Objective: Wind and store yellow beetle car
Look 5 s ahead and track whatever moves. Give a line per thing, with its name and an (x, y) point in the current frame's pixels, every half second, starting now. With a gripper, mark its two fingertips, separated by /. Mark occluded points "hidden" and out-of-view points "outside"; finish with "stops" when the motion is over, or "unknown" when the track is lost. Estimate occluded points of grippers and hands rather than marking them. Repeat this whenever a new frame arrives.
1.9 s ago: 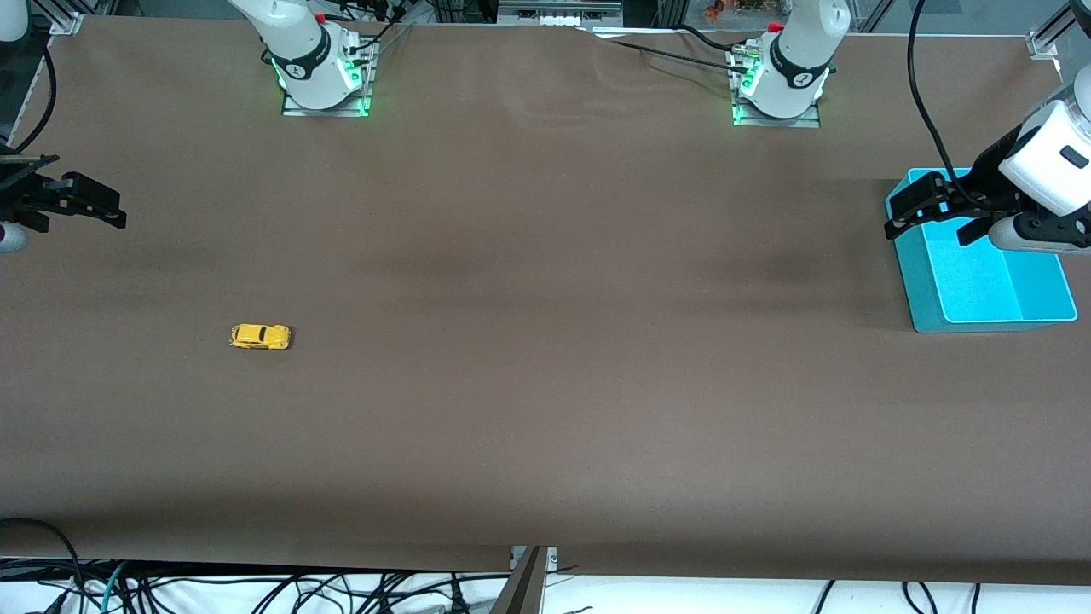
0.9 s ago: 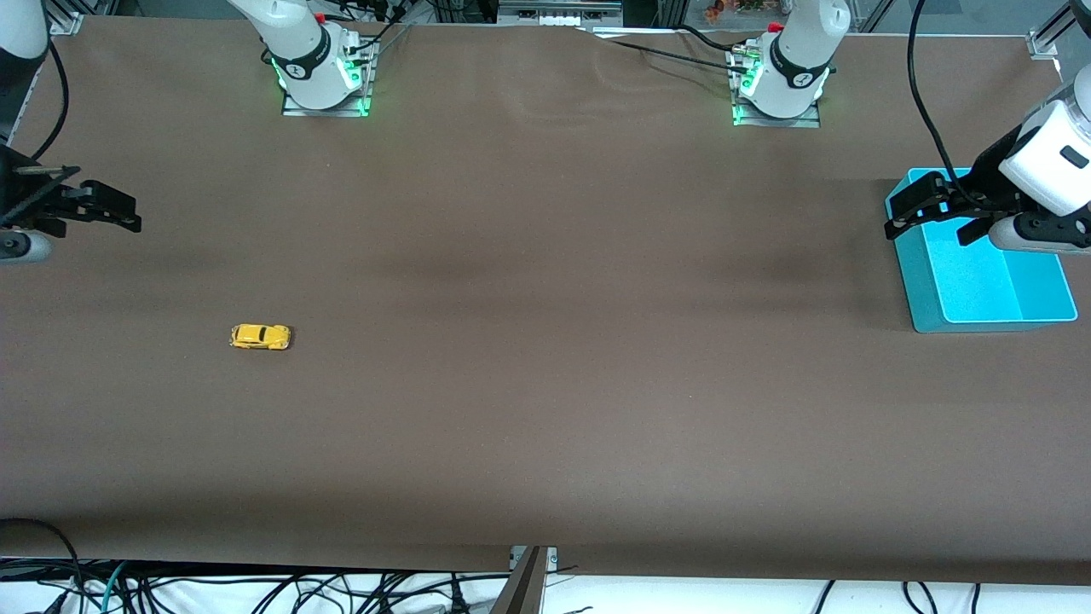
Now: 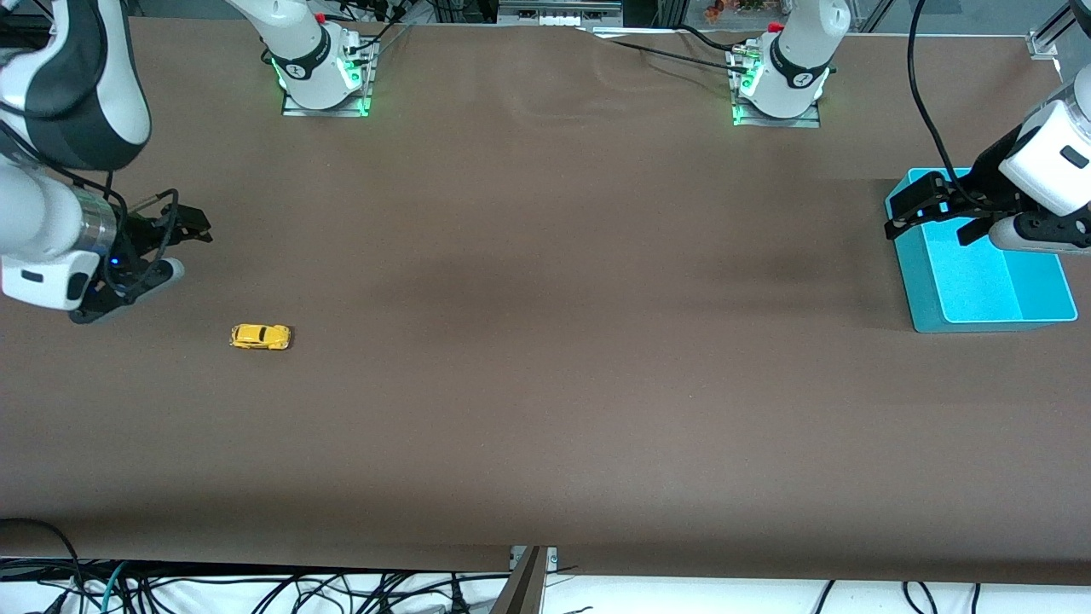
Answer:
yellow beetle toy car: (261, 338) (261, 338) (261, 338) (261, 338) (261, 338) (263, 337) (270, 337) (276, 336) (278, 334) (248, 334) (221, 334)
robot's right gripper: (151, 265)/(204, 236) (187, 316)/(223, 273) (223, 338)/(246, 294) (235, 341)/(252, 298) (242, 345)/(256, 302) (244, 349)/(256, 309) (252, 341)/(257, 322) (266, 342)/(271, 323) (272, 341)/(275, 323) (241, 341)/(245, 322) (200, 340)/(204, 321)

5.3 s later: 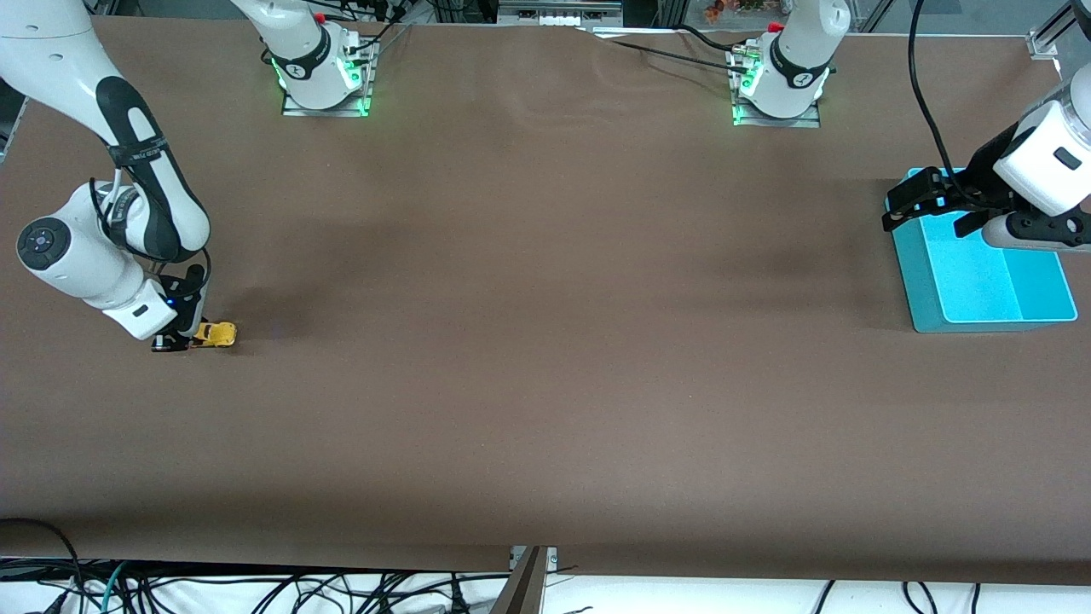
yellow beetle toy car: (208, 334) (241, 334) (424, 331) (606, 328) (761, 323) (841, 320) (868, 319) stops
robot's left gripper: (888, 224)/(953, 228) (884, 223)/(950, 228) (837, 207)/(904, 216) (836, 185)/(902, 193) (884, 171)/(956, 173) (909, 189)/(971, 188) (883, 191)/(946, 191) (888, 190)/(952, 190) (867, 230)/(925, 232) (865, 272)/(911, 291) (855, 281)/(882, 321)
robot's right gripper: (197, 340)/(202, 321) (202, 353)/(210, 312) (194, 363)/(202, 320) (183, 367)/(193, 322) (167, 373)/(179, 326) (134, 366)/(160, 316) (97, 330)/(143, 286) (94, 286)/(152, 260) (116, 251)/(177, 238) (127, 250)/(189, 236) (113, 233)/(185, 219)

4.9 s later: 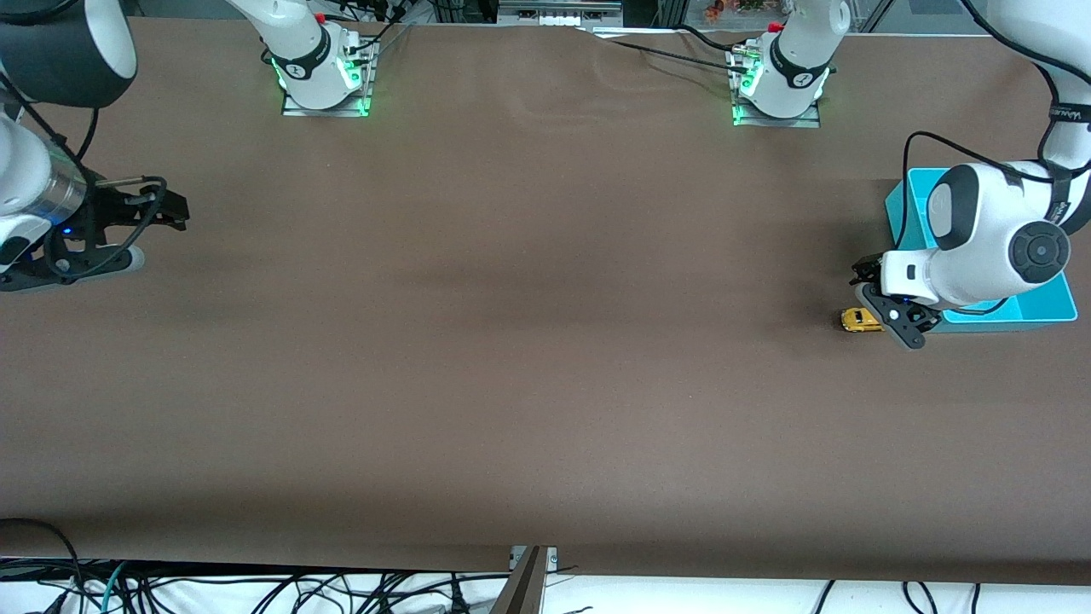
yellow beetle toy car: (869, 319) (869, 319) (869, 319) (870, 321) (875, 328) (900, 316) (935, 294) (971, 272) (964, 251) (951, 230) (949, 227)
robot's left gripper: (856, 282)/(888, 318) (854, 290)/(869, 333) (863, 302)/(873, 345) (869, 300)/(880, 343) (868, 312)/(874, 335) (887, 316)/(893, 338) (922, 293)/(929, 316) (973, 264)/(979, 286) (979, 221)/(982, 242) (946, 218)/(949, 236) (952, 200)/(958, 241)
robot's right gripper: (107, 235)/(179, 222) (99, 236)/(171, 224) (51, 238)/(128, 230) (45, 226)/(117, 224) (53, 226)/(122, 223) stops

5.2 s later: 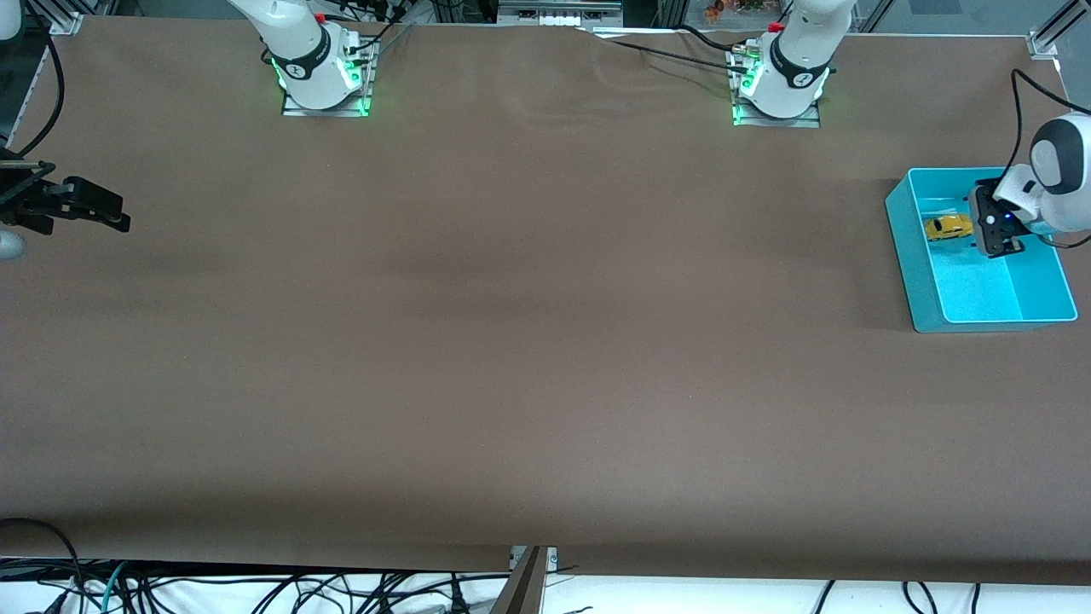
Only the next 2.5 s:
robot's left gripper: (968, 200)/(976, 242) (1029, 243)/(1044, 293) (994, 237)/(1034, 285) (916, 221)/(972, 246) (852, 197)/(916, 203) (875, 194)/(942, 195)

